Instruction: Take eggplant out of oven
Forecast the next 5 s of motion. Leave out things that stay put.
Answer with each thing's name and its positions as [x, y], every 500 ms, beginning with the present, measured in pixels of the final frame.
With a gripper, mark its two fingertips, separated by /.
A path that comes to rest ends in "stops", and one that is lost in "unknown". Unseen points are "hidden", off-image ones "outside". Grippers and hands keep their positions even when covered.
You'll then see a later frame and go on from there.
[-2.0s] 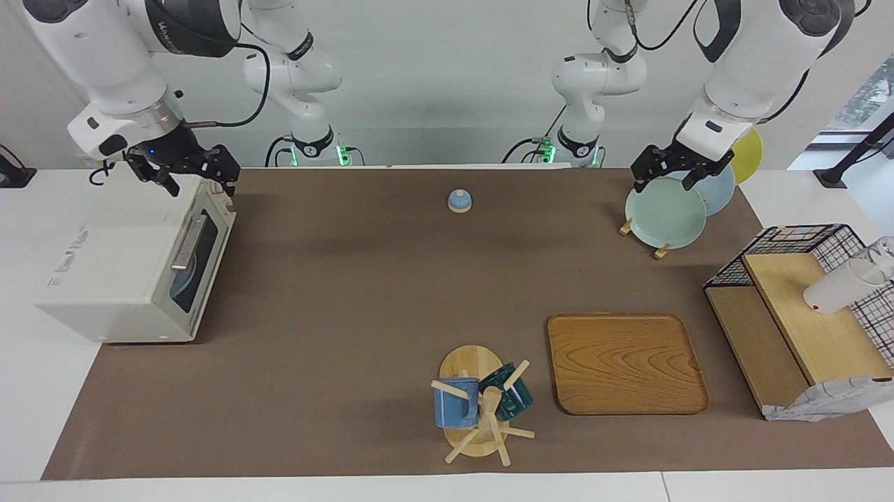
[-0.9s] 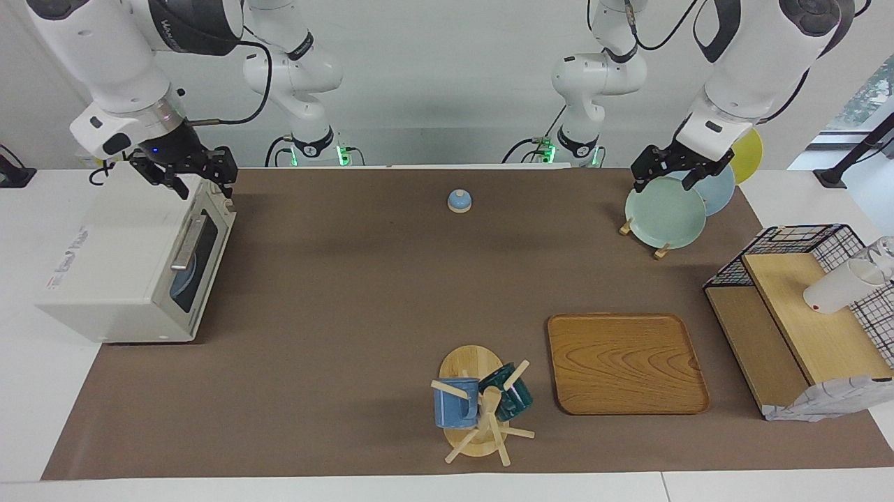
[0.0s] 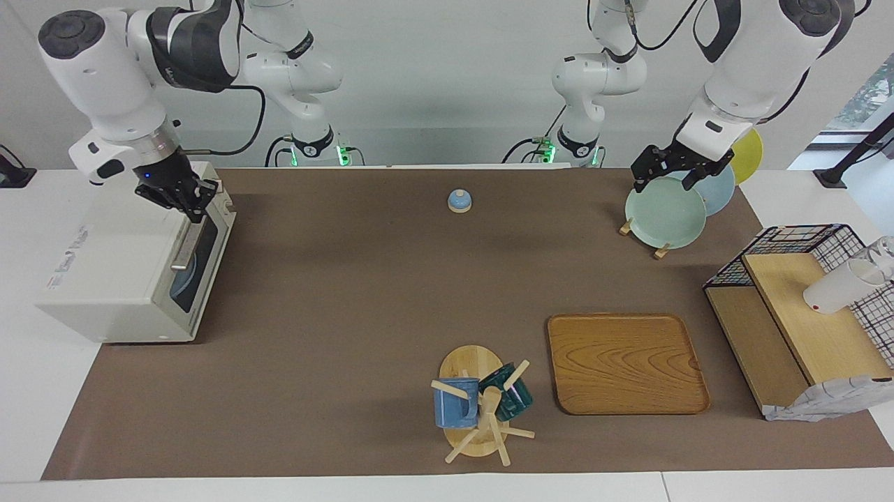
oven door: [200, 264] [200, 264] [200, 264] [200, 264] [205, 265] [218, 268] [236, 276] [242, 280] stops
light blue plate: [179, 273] [179, 273] [179, 273] [179, 273] [179, 273] [179, 271] [190, 272] [195, 273] stops
dark purple eggplant: hidden hidden hidden hidden hidden [170, 268] [181, 272] [186, 274] stops
robot's right gripper: [196, 218]/[197, 218] [191, 232]/[192, 232] [194, 232]/[194, 232] [189, 234]/[189, 234] [208, 237]/[208, 237] [256, 261]/[257, 261] [276, 281]/[277, 281] [281, 287]/[281, 287] [284, 290]/[284, 290] [303, 284]/[305, 284] [244, 270]/[269, 271]

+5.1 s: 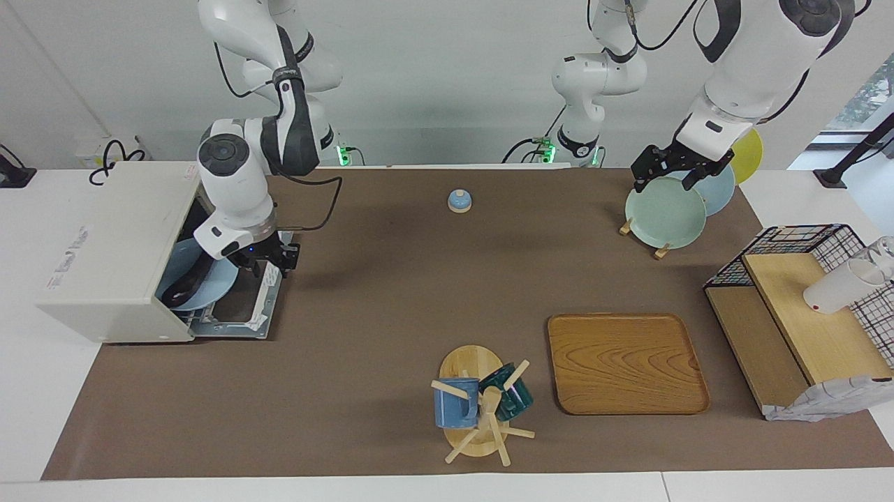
light blue plate: [200, 273] [200, 273] [200, 273] [226, 274] [290, 264] [350, 255] [432, 264] [453, 268] stops
dark purple eggplant: [191, 276] [191, 276] [191, 276] [218, 276] [281, 265] [341, 256] [424, 263] [446, 267] stops
robot's left gripper: [641, 189]/[686, 186] [641, 189]/[686, 186] [641, 189]/[686, 186] [641, 189]/[686, 186] [641, 189]/[686, 186] [641, 189]/[686, 186] [641, 189]/[686, 186] [641, 189]/[686, 186] [641, 189]/[686, 186] [624, 194]/[669, 193] [526, 214]/[570, 220]
robot's right gripper: [239, 269]/[264, 270] [231, 273]/[252, 273] [234, 274]/[246, 274] [257, 267]/[259, 266] [350, 245]/[352, 245] [449, 249]/[450, 249] [486, 262]/[487, 262] [477, 261]/[494, 261] [385, 253]/[390, 253] [307, 281]/[308, 281] [286, 283]/[286, 283]

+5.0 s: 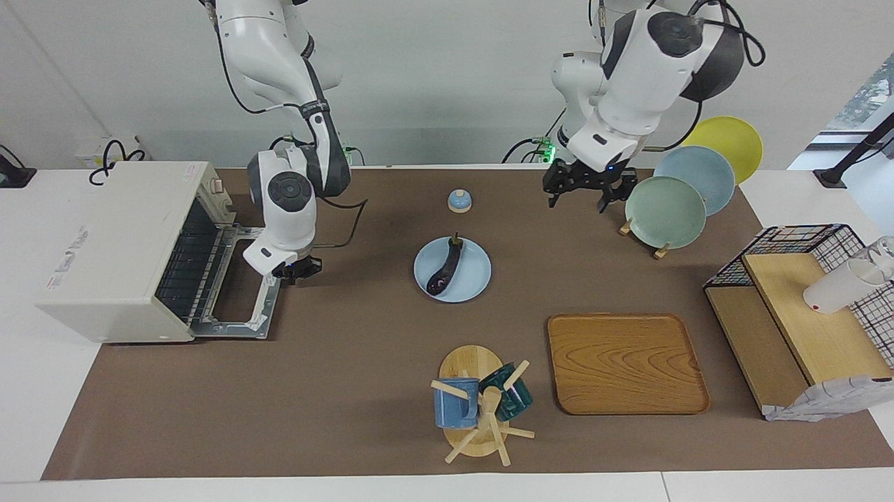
oven door: [244, 282] [244, 282] [222, 271] [204, 264] stops
dark purple eggplant: [446, 268] [446, 268] [446, 268] [446, 268] [446, 268] [449, 271] [492, 280] [535, 290] [626, 323] [624, 343] [624, 344]
robot's left gripper: [526, 214]/[570, 220] [448, 246]/[486, 256] [431, 263]/[467, 273] [432, 265]/[467, 274] [437, 269]/[460, 275] [443, 272]/[455, 275] [479, 276]/[493, 278] [559, 294]/[573, 294] [621, 320]/[635, 320] [621, 342]/[635, 342] [620, 343]/[633, 343]
robot's right gripper: [286, 283]/[286, 283] [283, 283]/[284, 283] [256, 270]/[257, 270] [202, 251]/[203, 251] [183, 220]/[184, 220] [216, 204]/[218, 203] [202, 204]/[245, 200] [193, 200]/[246, 195] [192, 194]/[245, 190] stops

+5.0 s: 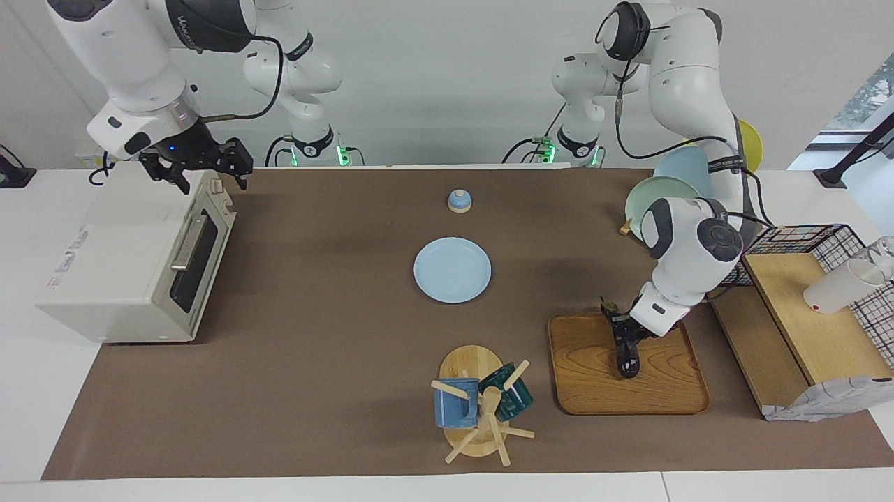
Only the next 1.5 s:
robot's left gripper: [620, 343]/[633, 343] [616, 340]/[647, 340] [637, 299]/[680, 298] [648, 210]/[694, 208]

